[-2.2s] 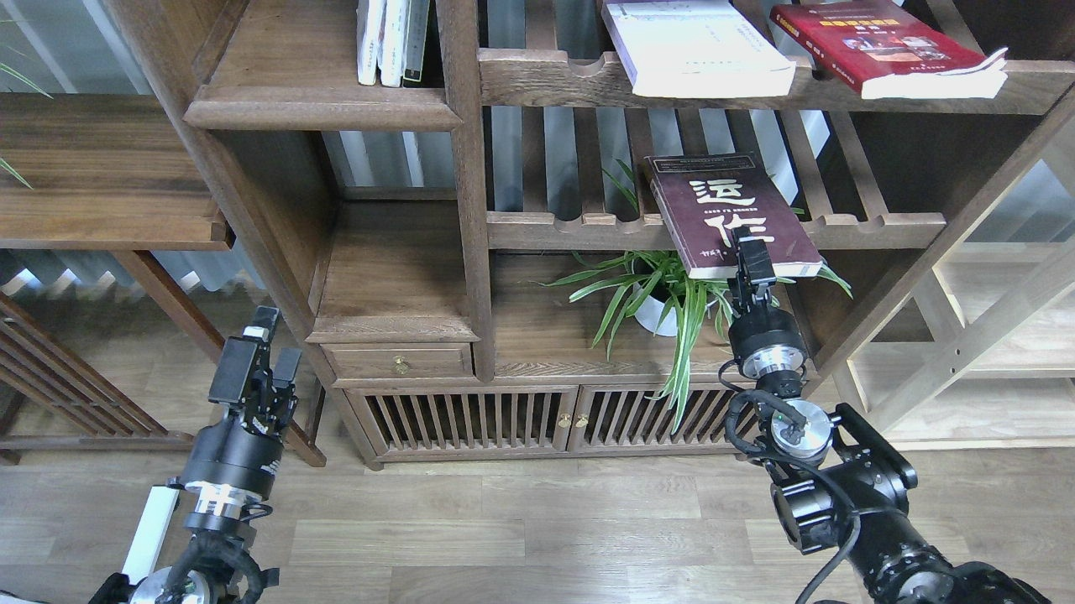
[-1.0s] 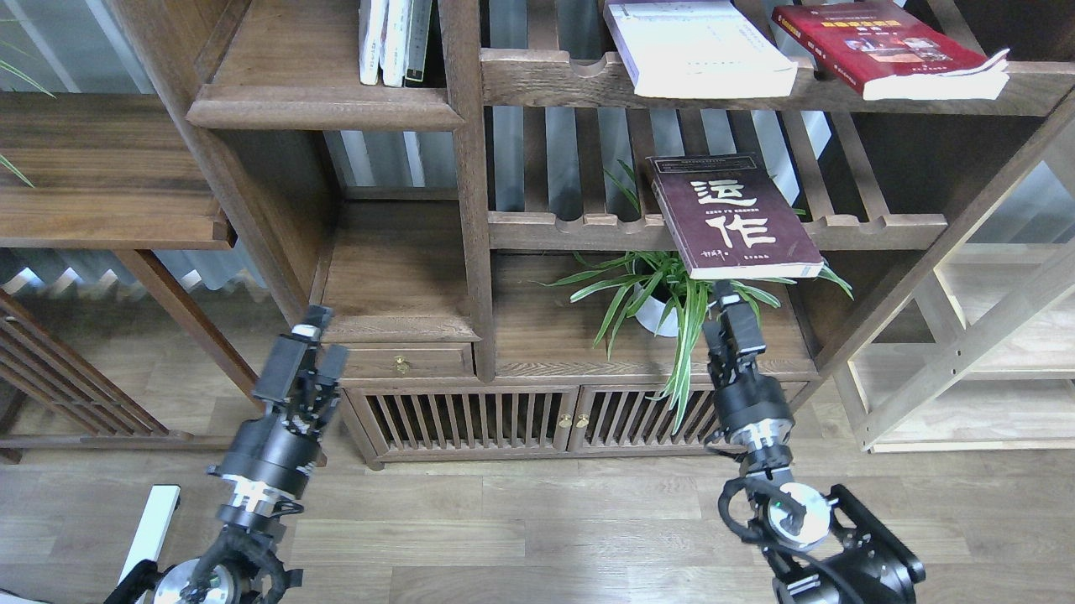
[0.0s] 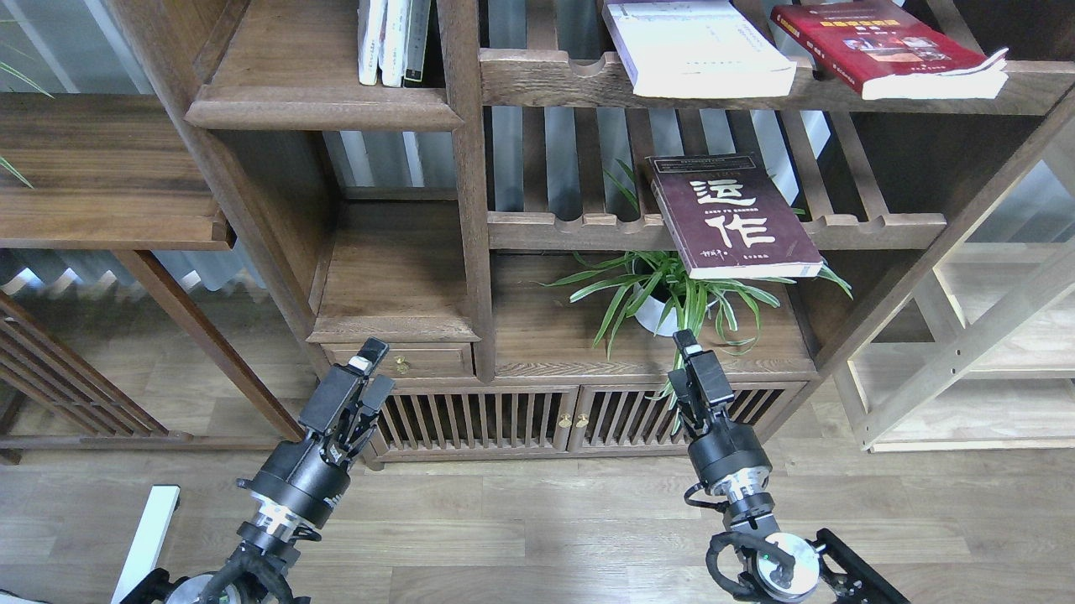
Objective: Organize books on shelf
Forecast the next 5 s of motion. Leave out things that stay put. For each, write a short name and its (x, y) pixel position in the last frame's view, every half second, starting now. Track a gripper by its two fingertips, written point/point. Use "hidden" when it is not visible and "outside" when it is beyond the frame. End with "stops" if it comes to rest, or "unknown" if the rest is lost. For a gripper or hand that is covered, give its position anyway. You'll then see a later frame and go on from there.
robot's left gripper: (362, 342)/(432, 380) (365, 342)/(434, 381) (364, 344)/(434, 382) (365, 351)/(434, 389) (358, 357)/(428, 394) (351, 354)/(421, 389) (304, 351)/(377, 374) (263, 348)/(338, 372) (257, 355)/(333, 378) (254, 360)/(329, 384) (254, 365)/(329, 388)
robot's right gripper: (711, 348)/(646, 367) (712, 353)/(648, 371) (713, 350)/(648, 368) (711, 351)/(646, 369) (713, 351)/(648, 369) (735, 328)/(669, 343) (752, 279)/(685, 292) (766, 254)/(699, 265) (773, 248)/(706, 257) (776, 254)/(719, 260) (766, 251)/(732, 255)

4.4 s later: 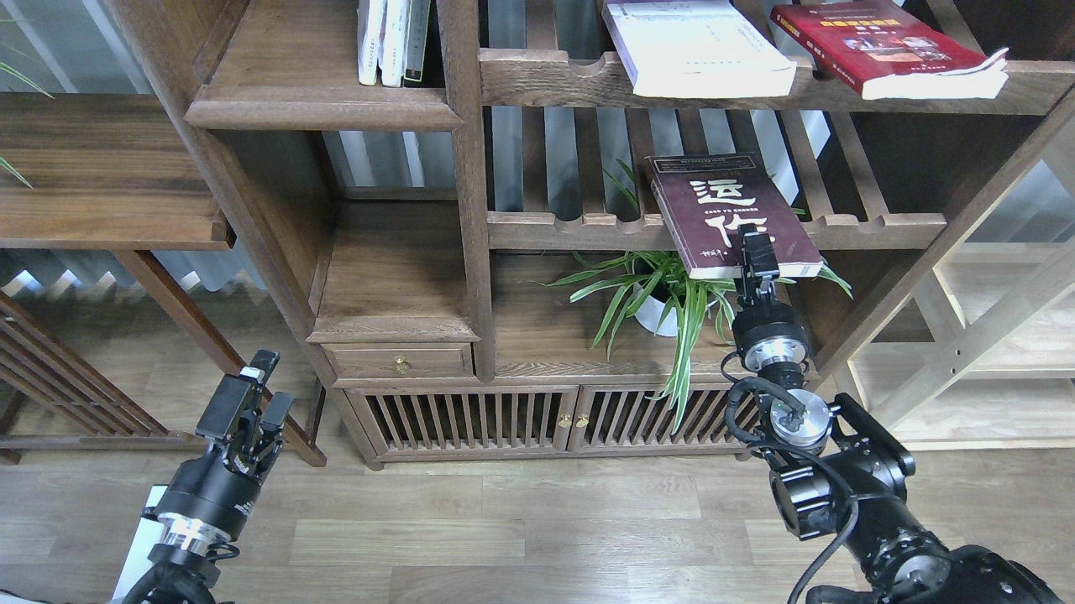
maroon book with white Chinese characters: (732, 215) (732, 215) (728, 215) (707, 222) (691, 303) (628, 386) (520, 443) (465, 483) (453, 491) (463, 456) (464, 403)
robot's left gripper: (254, 360)/(329, 383) (254, 365)/(329, 388) (254, 368)/(329, 391) (258, 372)/(332, 395) (279, 393)/(351, 419) (280, 469)/(344, 503) (302, 518)/(359, 564) (327, 513)/(382, 561) (368, 524)/(417, 578) (392, 474)/(442, 523) (394, 417)/(447, 459)
robot's right gripper: (774, 254)/(715, 262) (769, 252)/(731, 257) (741, 243)/(735, 243) (716, 256)/(714, 256) (699, 362)/(698, 363) (643, 414)/(642, 415) (536, 469)/(535, 470) (495, 506)/(494, 508) (486, 514)/(485, 516) (496, 469)/(495, 471) (494, 424)/(492, 426)

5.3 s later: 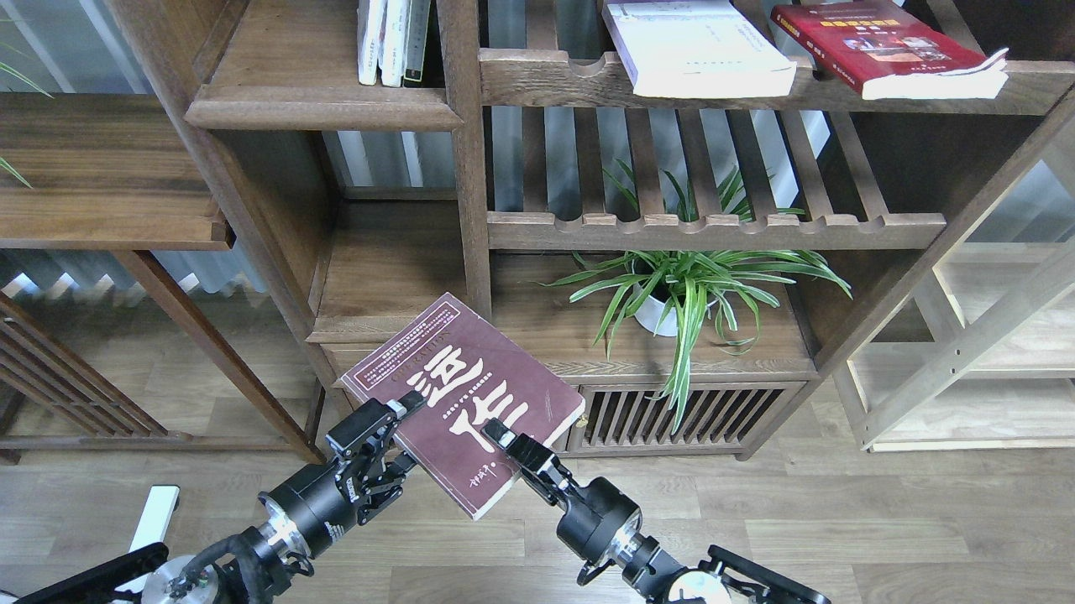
maroon book with white Chinese characters: (464, 404) (459, 409) (457, 411) (450, 408) (446, 412) (440, 419) (431, 425) (412, 415) (370, 389) (294, 349) (282, 303)
robot's left gripper: (411, 403)/(460, 447) (429, 402)/(463, 436) (422, 409)/(451, 440) (423, 403)/(439, 419) (428, 421)/(430, 423) (427, 434)/(427, 434) (416, 439)/(417, 439) (397, 424)/(397, 424) (359, 402)/(360, 403) (278, 368)/(278, 369) (280, 328)/(280, 329)
robot's right gripper: (493, 427)/(491, 428) (490, 432)/(489, 433) (489, 434)/(487, 435) (487, 439)/(485, 440) (486, 439)/(484, 441) (487, 437)/(483, 442) (512, 418)/(468, 470) (531, 409)/(481, 464) (652, 442)/(602, 480) (696, 426)/(641, 454) (705, 419)/(648, 444)

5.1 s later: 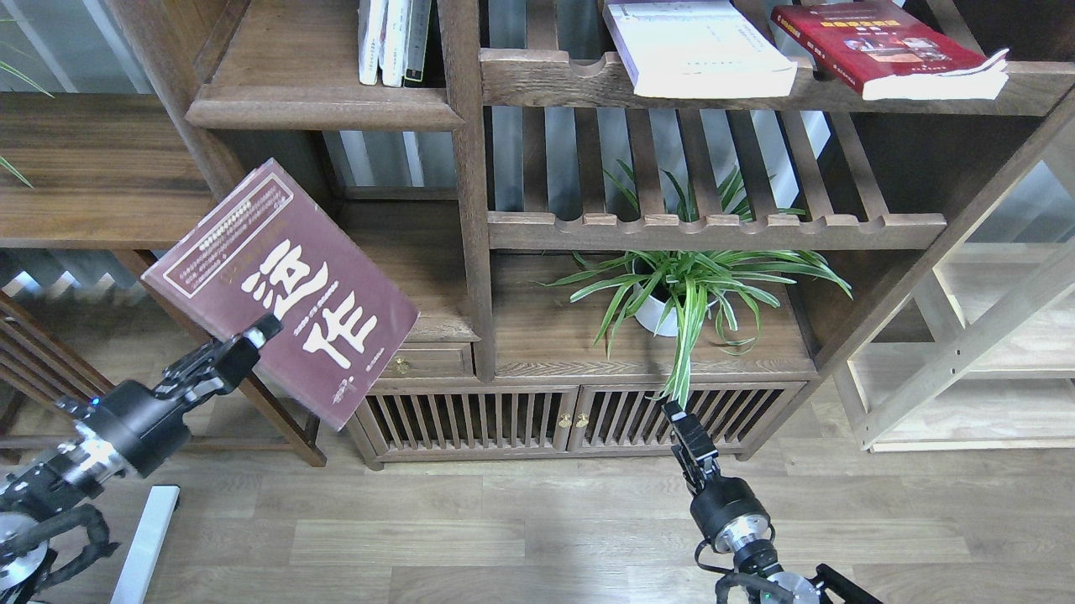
maroon book with white Chinese characters: (282, 295) (220, 242) (195, 243) (191, 203) (162, 135) (164, 60) (181, 34) (188, 7) (190, 10) (188, 0) (177, 0)
robot's left gripper: (285, 311)/(285, 312) (224, 276)/(225, 278) (203, 281)/(204, 283) (198, 237)/(200, 239) (169, 176)/(170, 177) (152, 80)/(153, 82) (170, 53)/(172, 55) outside/(159, 2) (166, 17)/(168, 19) outside outside

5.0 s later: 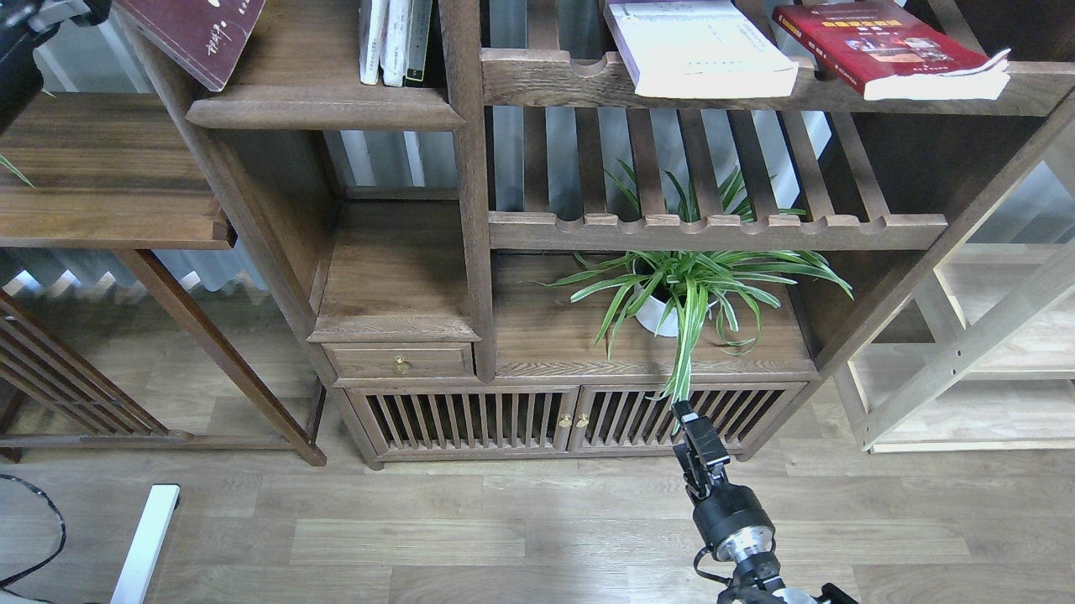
maroon book with white Chinese characters: (176, 0) (218, 0) (237, 0) (259, 0) (281, 0) (308, 0) (314, 5) (317, 13) (332, 13) (337, 14) (343, 17)

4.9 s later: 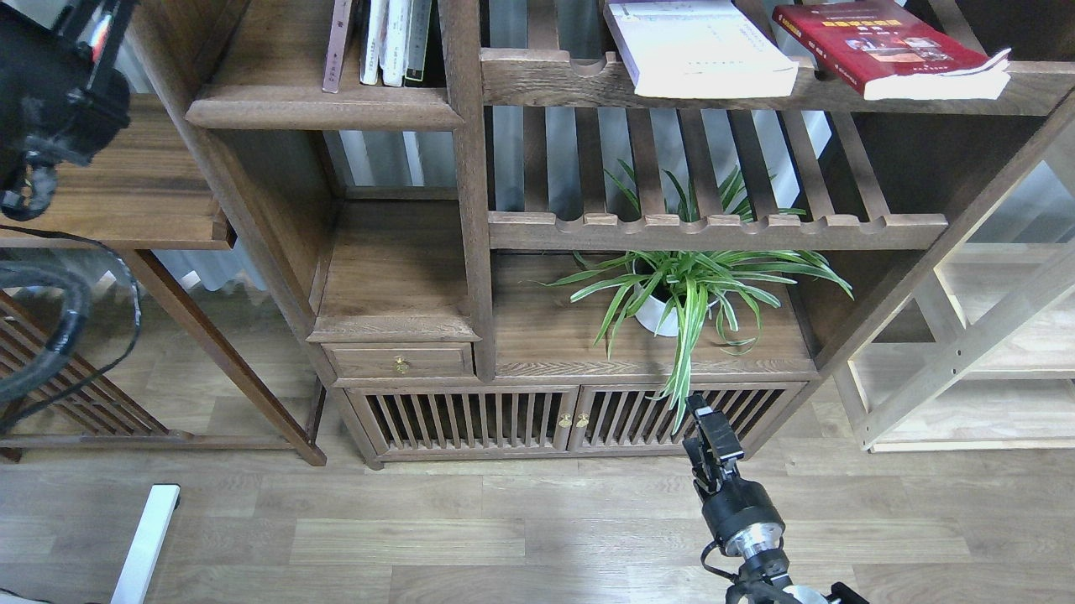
robot's left gripper: outside outside outside outside outside outside/(353, 64) (340, 140)/(404, 211) (342, 195)/(407, 262) (327, 198)/(395, 265) (312, 191)/(383, 258) (324, 192)/(392, 260)
robot's right gripper: (721, 416)/(660, 433) (710, 404)/(648, 418) (700, 375)/(638, 393) (685, 348)/(622, 370) (698, 340)/(634, 362) (705, 299)/(638, 320) (733, 288)/(664, 305) (736, 295)/(665, 305) (794, 252)/(719, 259) (904, 208)/(819, 213) (966, 159)/(870, 174)

